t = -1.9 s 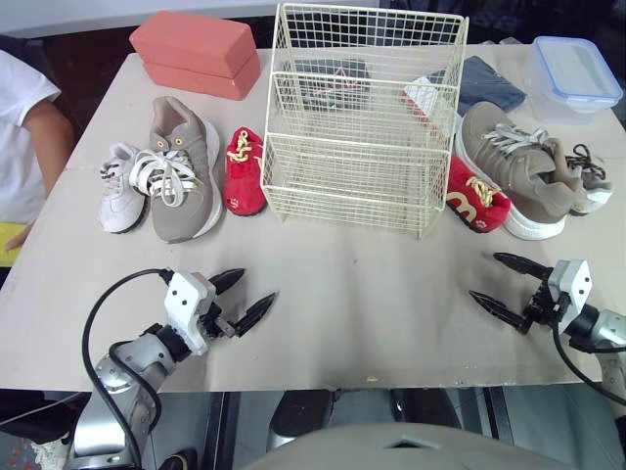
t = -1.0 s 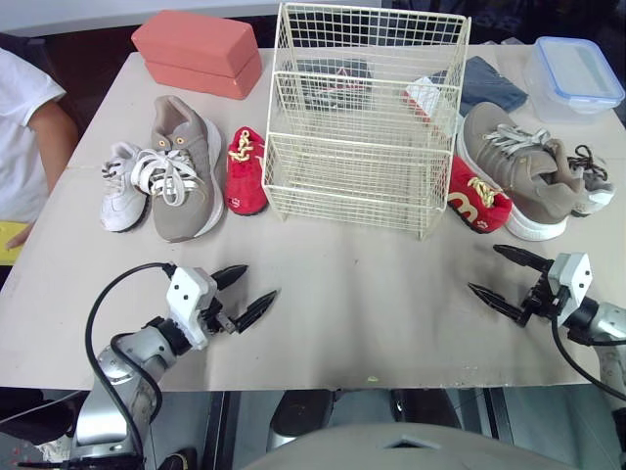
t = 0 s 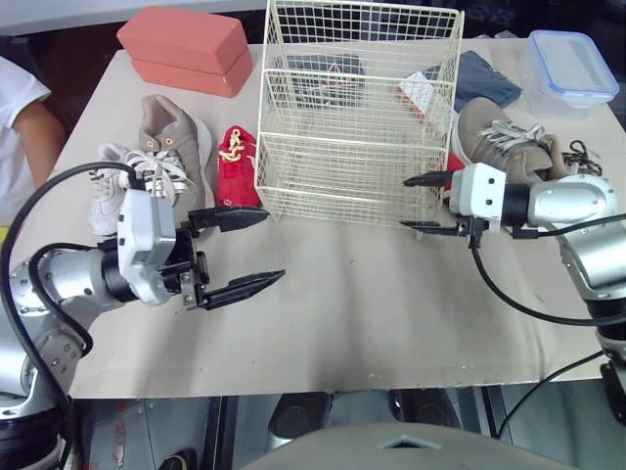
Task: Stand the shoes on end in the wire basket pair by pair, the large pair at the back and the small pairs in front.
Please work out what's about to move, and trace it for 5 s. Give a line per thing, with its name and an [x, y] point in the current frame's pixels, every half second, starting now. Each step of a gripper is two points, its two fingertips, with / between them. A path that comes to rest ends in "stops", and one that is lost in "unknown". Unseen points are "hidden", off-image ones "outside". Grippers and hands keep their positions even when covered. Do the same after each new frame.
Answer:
cream wire basket: [357, 115] [354, 112] [358, 106] [359, 104] [359, 104] [356, 104] [347, 103] [342, 103] stops
large beige sneaker: [512, 164] [512, 164] [512, 164] [512, 164] [512, 164] [509, 164] [500, 161] [508, 137] [444, 79] [363, 95] [335, 131]
large beige sneaker: [174, 168] [174, 168] [174, 168] [174, 168] [174, 168] [171, 170] [162, 175] [158, 177] stops
small red shoe: [469, 191] [469, 191] [469, 191] [469, 191] [469, 191] [467, 190] [460, 188] stops
small red shoe: [237, 171] [237, 171] [237, 171] [237, 171] [237, 171] [234, 172] [228, 174] [225, 174] stops
left gripper: [270, 213]/[286, 272] [261, 197]/[281, 254] [259, 197]/[279, 252] [259, 197]/[278, 252] [280, 182]/[296, 244] [296, 173]/[313, 234] [301, 177]/[318, 234] [303, 173]/[319, 232] [298, 144]/[312, 208] [281, 78]/[293, 161] [303, 90]/[308, 160]
right gripper: [403, 183]/[399, 222] [402, 196]/[402, 204] [403, 189]/[404, 211] [419, 158]/[414, 209] [516, 150]/[486, 196] [569, 176]/[526, 196] [558, 184]/[521, 191] [558, 165]/[538, 166] [519, 114]/[514, 134] [451, 119]/[457, 139] [414, 141]/[419, 147]

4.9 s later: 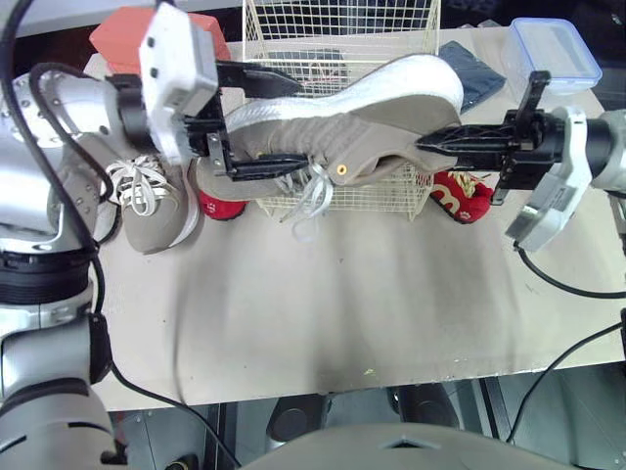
cream wire basket: [342, 103] [336, 103] [329, 106] [324, 113] [323, 116] [323, 116] [323, 116] [316, 116] [307, 117] [298, 117] [294, 117]
large beige sneaker: [337, 131] [327, 131] [318, 139] [316, 146] [323, 129] [327, 76] [350, 56] [351, 47] [347, 32] [345, 9] [331, 37]
large beige sneaker: [158, 177] [153, 181] [151, 182] [154, 180] [160, 176] [161, 174] [157, 177] [151, 181] [144, 185] [136, 190] [134, 190]
small red shoe: [457, 187] [452, 186] [451, 185] [453, 184] [453, 184] [453, 184] [453, 184] [448, 182] [441, 180] [435, 179] [432, 178]
small red shoe: [222, 174] [218, 176] [216, 177] [218, 176] [221, 174] [222, 173] [219, 174] [213, 175] [206, 177] [200, 180] [200, 181]
left gripper: [303, 88]/[310, 161] [304, 95]/[301, 156] [300, 104]/[296, 150] [290, 105]/[298, 138] [289, 91]/[299, 123] [281, 40]/[299, 66] [302, 20]/[323, 44] [297, 8]/[332, 50] [264, 10]/[309, 63] [203, 34]/[245, 79] [179, 77]/[216, 117]
right gripper: [416, 143]/[421, 149] [405, 134]/[411, 142] [401, 112]/[403, 144] [437, 53]/[409, 131] [502, 2]/[428, 86] [485, 36]/[441, 101] [436, 9]/[416, 21] [423, 0]/[407, 0] [421, 0]/[406, 0] outside [377, 0]/[367, 8]

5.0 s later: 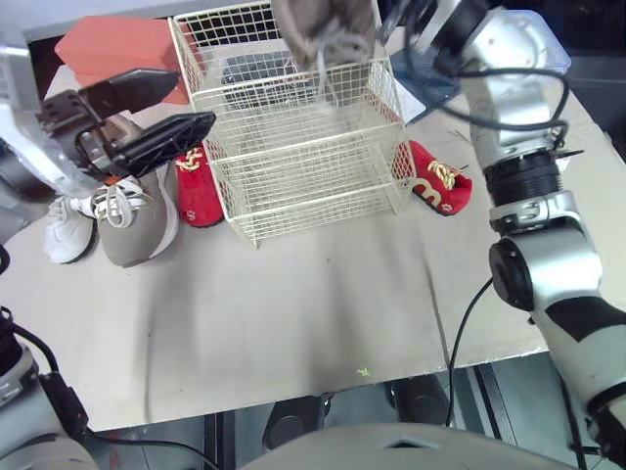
cream wire basket: [294, 117] [311, 115] [330, 106] [329, 104] [331, 104] [335, 103] [339, 103] stops
large beige sneaker: [331, 37] [358, 55] [376, 59] [378, 55] [383, 54] [389, 54] [393, 54] stops
large beige sneaker: [134, 190] [146, 183] [149, 181] [145, 184] [147, 182] [150, 179] [154, 177] [157, 178] [160, 178] [112, 109] [195, 56]
small red shoe: [432, 178] [445, 181] [448, 182] [445, 181] [446, 182] [450, 183] [452, 183] stops
small red shoe: [200, 181] [213, 176] [215, 175] [211, 177] [213, 176] [216, 174] [219, 173] stops
left gripper: [179, 77]/[216, 117] [185, 82]/[222, 122] [192, 83]/[228, 124] [197, 83]/[233, 125] [123, 111]/[164, 133] [73, 149]/[114, 149] [89, 175]/[121, 168] [109, 174]/[131, 174] [128, 173]/[141, 181] [69, 94]/[84, 98] [115, 14]/[142, 14]
right gripper: [377, 0]/[367, 8] [395, 7]/[386, 12] [415, 8]/[407, 14] [428, 17]/[390, 32] [401, 54]/[369, 105] [370, 85]/[350, 164] [357, 97]/[339, 178] [356, 103]/[336, 181] [354, 109]/[334, 184] [347, 101]/[321, 171] [339, 29]/[296, 67]

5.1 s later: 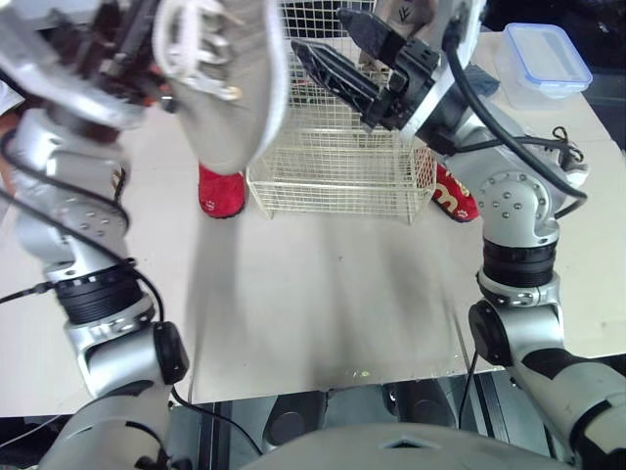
large beige sneaker: [220, 49] [274, 49] [281, 53] [290, 59] [292, 65] [289, 70] [286, 70] [286, 63] [254, 8] [260, 5] [268, 3]
left gripper: [132, 0]/[161, 0] [210, 0]/[233, 0] [223, 0]/[246, 0] [245, 0]/[270, 8] [236, 11]/[289, 44] [201, 0]/[261, 15] [207, 0]/[252, 14] [217, 0]/[239, 0] outside outside outside
right gripper: [337, 12]/[291, 42] [323, 4]/[303, 14] [333, 4]/[307, 15] [350, 0]/[298, 14] [353, 3]/[320, 10] [342, 12]/[312, 21] [340, 16]/[310, 26] [331, 2]/[298, 25] [381, 7]/[334, 64] [419, 66]/[366, 125] [411, 77]/[360, 133]

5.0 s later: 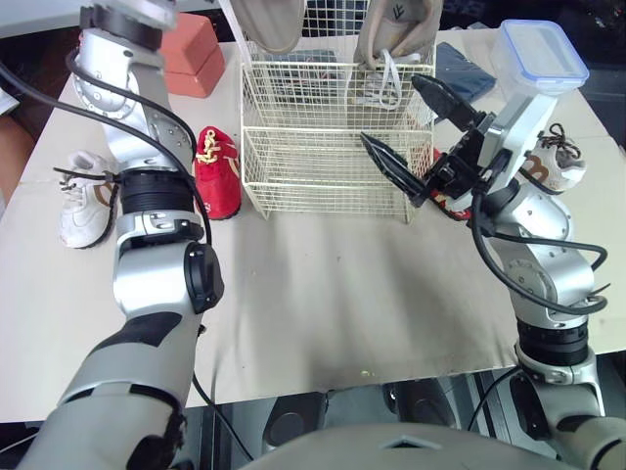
cream wire basket: [337, 104] [334, 110] [333, 115] [341, 117] stops
large beige sneaker: [268, 3] [271, 31] [277, 55] [289, 61] [294, 63] stops
small red shoe: [448, 183] [448, 183] [450, 184] [455, 187] [456, 188] [456, 188] [454, 183] [448, 169] [442, 155] [388, 201] [366, 221]
small red shoe: [217, 174] [217, 175] [219, 176] [226, 175] stops
left gripper: outside outside [229, 20]/[250, 19] [250, 36]/[285, 51] [241, 29]/[285, 63] [266, 84]/[294, 132] [300, 147]/[312, 203] [300, 149]/[312, 205] [301, 152]/[312, 206] [318, 164]/[322, 220] [348, 188]/[348, 236]
right gripper: [411, 77]/[360, 133] [416, 78]/[364, 133] [421, 78]/[368, 131] [424, 79]/[371, 130] [455, 88]/[400, 129] [490, 144]/[443, 173] [505, 191]/[470, 213] [507, 182]/[477, 201] [508, 172]/[484, 189] [439, 195]/[449, 217] [405, 209]/[413, 218]

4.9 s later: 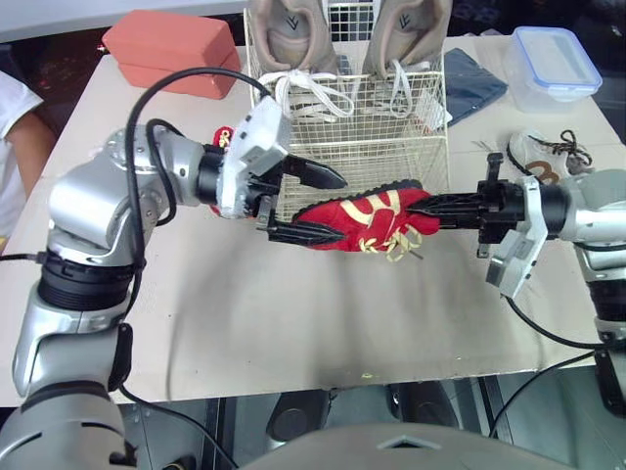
small red shoe: [368, 219] [357, 226] [377, 195] [399, 130] [395, 136] [400, 134] [408, 130] stops
left gripper: [347, 184]/[346, 236] [352, 203]/[356, 235] [358, 176]/[367, 198] [370, 124]/[382, 142] [367, 128]/[379, 159] [344, 125]/[359, 164] [315, 120]/[335, 166] [281, 121]/[305, 164] [239, 134]/[268, 155] [197, 146]/[231, 146] [206, 153]/[224, 154]
right gripper: [407, 208]/[415, 217] [396, 212]/[405, 221] [444, 148]/[424, 218] [416, 137]/[393, 178] [420, 133]/[408, 151] [425, 126]/[416, 139] [429, 118]/[423, 130] [429, 118]/[420, 137] [419, 128]/[405, 165] [410, 139]/[390, 194] [410, 137]/[388, 193]

